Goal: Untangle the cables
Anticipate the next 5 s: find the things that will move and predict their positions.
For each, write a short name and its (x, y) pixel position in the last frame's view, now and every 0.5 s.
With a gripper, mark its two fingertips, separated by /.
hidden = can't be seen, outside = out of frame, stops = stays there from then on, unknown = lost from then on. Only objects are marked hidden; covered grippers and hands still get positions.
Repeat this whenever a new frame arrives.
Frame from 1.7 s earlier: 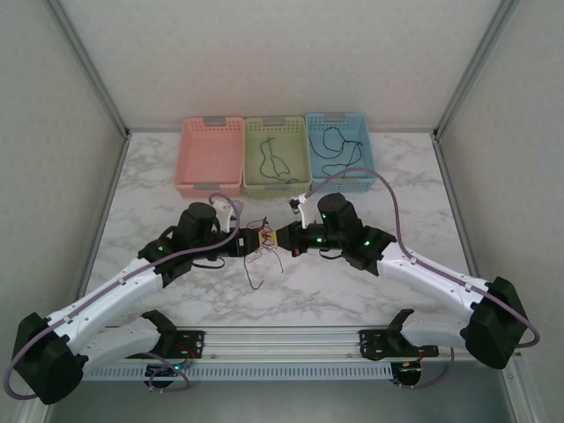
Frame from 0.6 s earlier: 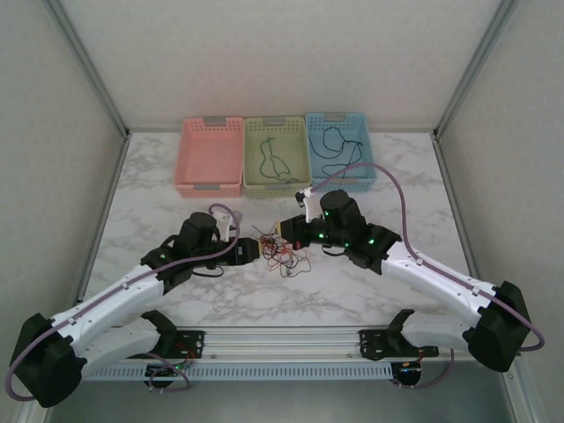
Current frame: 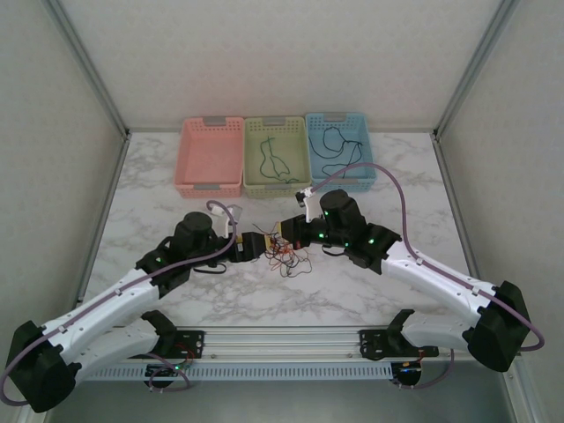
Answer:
red cable: (282, 254) (283, 254) (284, 252) (292, 246) (317, 241) (326, 247) (327, 243) (324, 237) (329, 232) (334, 226) (330, 225)
red cable: (279, 256) (281, 257) (281, 256) (285, 251) (294, 247) (284, 256) (271, 254) (270, 255) stops
black cable: (289, 261) (290, 262) (291, 261) (291, 257) (286, 250) stops
dark green cable: (274, 246) (274, 248) (274, 248) (269, 243) (249, 239) (221, 248) (205, 254) (218, 264) (218, 269) (217, 274) (217, 275)
black cable: (276, 249) (276, 251) (276, 251) (277, 246) (274, 243) (254, 254) (235, 257) stops
robot's left gripper: (250, 239)/(266, 236) (259, 232)/(270, 229) (266, 232)/(267, 232) (234, 224)/(235, 224) (177, 220)/(178, 220) (139, 216)/(139, 216) (149, 221)/(149, 220) (227, 242)/(235, 242) (273, 241)/(292, 248) (302, 241)/(320, 252) (312, 246)/(314, 247)
robot's right gripper: (278, 225)/(278, 225) (277, 228)/(277, 228) (277, 230)/(277, 230) (309, 215)/(309, 215) (381, 234)/(381, 234) (395, 232)/(395, 232) (400, 229)/(400, 229) (384, 187)/(384, 187) (380, 185)/(380, 185) (380, 186)/(380, 186) (379, 190)/(379, 190)

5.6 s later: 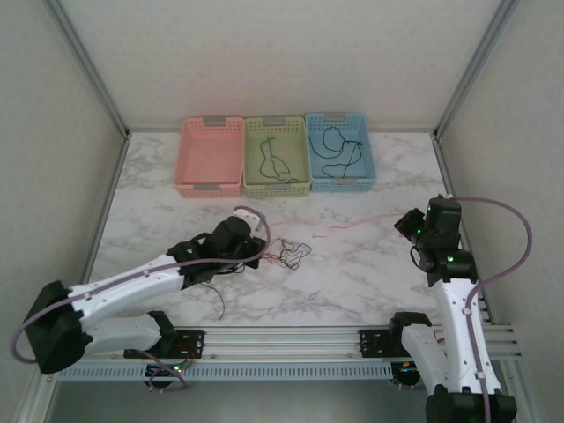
red cable: (323, 225) (318, 216) (312, 210) (305, 218) (297, 226) (294, 230) (293, 231) (290, 236) (284, 242) (272, 224) (228, 108)
robot's left gripper: (259, 238)/(259, 238) (226, 231)/(226, 231) (241, 193)/(241, 193) (267, 205)/(267, 205) (289, 211)/(294, 213) (291, 216)/(302, 220) (294, 220)/(302, 223) (297, 221)/(300, 222) (291, 219)/(291, 219) (263, 194)/(264, 194) (234, 96)/(234, 96)
robot's right gripper: (410, 217)/(410, 217) (414, 225)/(414, 225) (388, 205)/(388, 205) (347, 197)/(347, 197) (305, 207)/(305, 207) (300, 205)/(300, 205) (299, 205)/(299, 205) (297, 207)/(297, 207) (297, 205)/(304, 208) (310, 204)/(326, 208) (314, 205)/(330, 209)

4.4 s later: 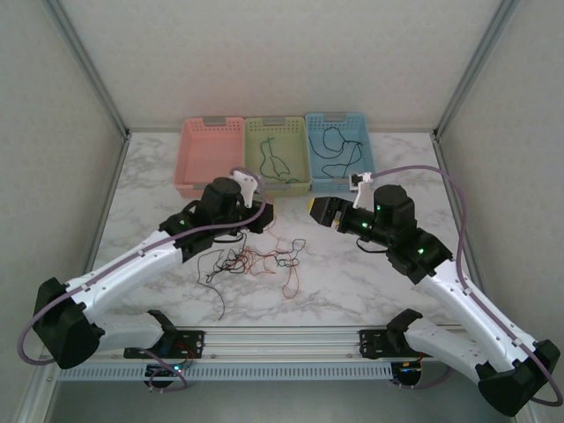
red cable: (280, 248) (237, 131) (198, 81) (201, 113) (204, 137) (207, 155) stops
robot's left gripper: (269, 205)/(270, 205) (244, 114)/(244, 114) (201, 56)/(201, 56) (196, 77)/(196, 77) (206, 131)/(219, 126) (194, 127)/(213, 119) (206, 225)/(224, 217) (215, 252)/(233, 246) (213, 262)/(232, 256) (214, 262)/(233, 255) (235, 244)/(253, 241)
robot's right gripper: (309, 203)/(324, 206) (314, 205)/(329, 209) (316, 207)/(331, 211) (317, 212)/(334, 216) (317, 213)/(334, 217) (314, 219)/(330, 224) (290, 240)/(302, 244) (280, 243)/(293, 245) (284, 254)/(290, 254) (293, 240)/(293, 240) (302, 238)/(302, 238)

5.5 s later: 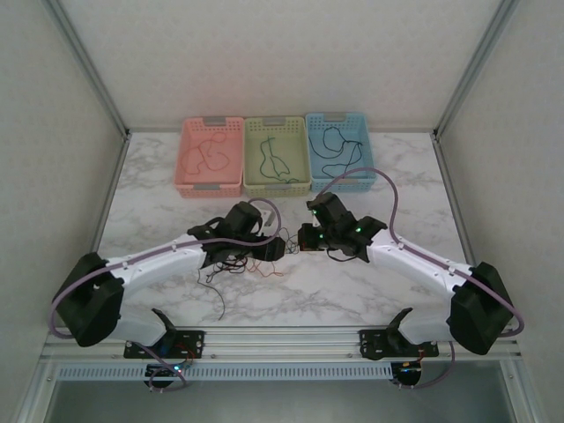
black cable: (289, 244) (290, 242) (290, 243) (314, 240) (325, 236) (347, 228) (372, 218) (384, 204) (367, 158) (368, 104) (353, 125)
dark green cable: (216, 273) (216, 273) (216, 273) (218, 274) (219, 274) (223, 274) (228, 274) stops
black cable: (235, 259) (241, 259) (244, 259) (244, 259) (244, 259) (251, 258) (260, 257) (265, 256) stops
robot's left gripper: (263, 241)/(280, 244) (273, 246)/(287, 250) (279, 251)/(279, 251) (267, 253)/(267, 253) (263, 251)/(263, 251) (247, 247)/(247, 247) (237, 248)/(237, 248) stops
robot's right gripper: (301, 237)/(301, 237) (303, 236)/(303, 236) (304, 236)/(304, 236) (359, 223)/(359, 223) (369, 228)/(369, 228) (409, 177)/(409, 177) (419, 191)/(419, 191) (401, 182)/(401, 182) (404, 111)/(404, 111) (393, 56)/(393, 56) (353, 103)/(353, 103)

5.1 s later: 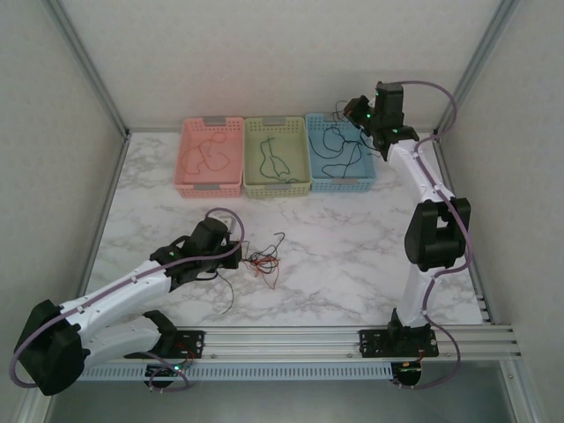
red cable: (264, 267) (264, 267) (264, 267) (264, 267) (264, 267) (264, 266) (265, 264) (266, 259) (268, 258) (276, 255) (302, 229)
black cable: (350, 129) (339, 106) (335, 107) (336, 133) (333, 150) (333, 153) stops
robot's left gripper: (235, 247)/(235, 247) (235, 247)/(235, 247) (236, 248)/(236, 248) (235, 248)/(236, 248) (237, 248)/(237, 248) (242, 246)/(242, 246) (249, 235)/(249, 235) (249, 218)/(249, 218) (249, 219)/(249, 219) (232, 220)/(250, 219) (223, 245)/(246, 243)
robot's right gripper: (349, 105)/(349, 105) (340, 70)/(340, 70) (351, 62)/(351, 62) (351, 87)/(351, 87) (344, 123)/(359, 131) (334, 177)/(348, 183) (335, 231)/(346, 233) (295, 248)/(305, 246) (261, 255)/(271, 246) (277, 241)/(277, 241) (324, 203)/(324, 203)

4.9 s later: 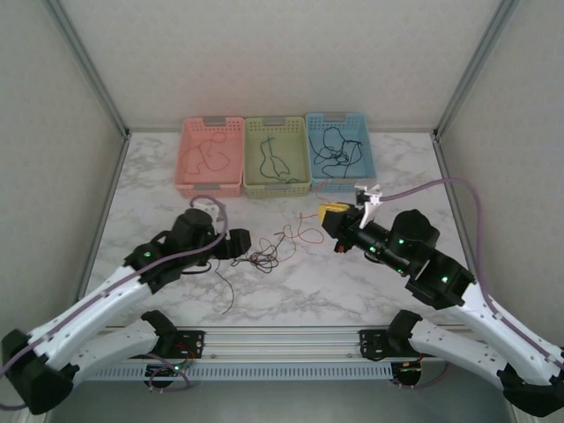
red cable: (300, 229) (309, 228) (321, 229) (338, 227) (364, 225) (339, 228) (309, 247) (303, 251) (301, 253) (300, 254) (324, 238)
robot's left gripper: (219, 235)/(243, 233) (231, 252)/(247, 251) (230, 258)/(250, 258) (235, 258)/(250, 258) (242, 257)/(245, 257) stops
robot's right gripper: (319, 206)/(319, 206) (332, 204)/(332, 204) (354, 199)/(354, 199) (378, 195)/(378, 195) (425, 193)/(425, 193) (378, 198)/(378, 198) (322, 236)/(322, 236) (293, 247)/(300, 247) (288, 253)/(298, 254) (287, 255)/(287, 255) (319, 226)/(319, 226)

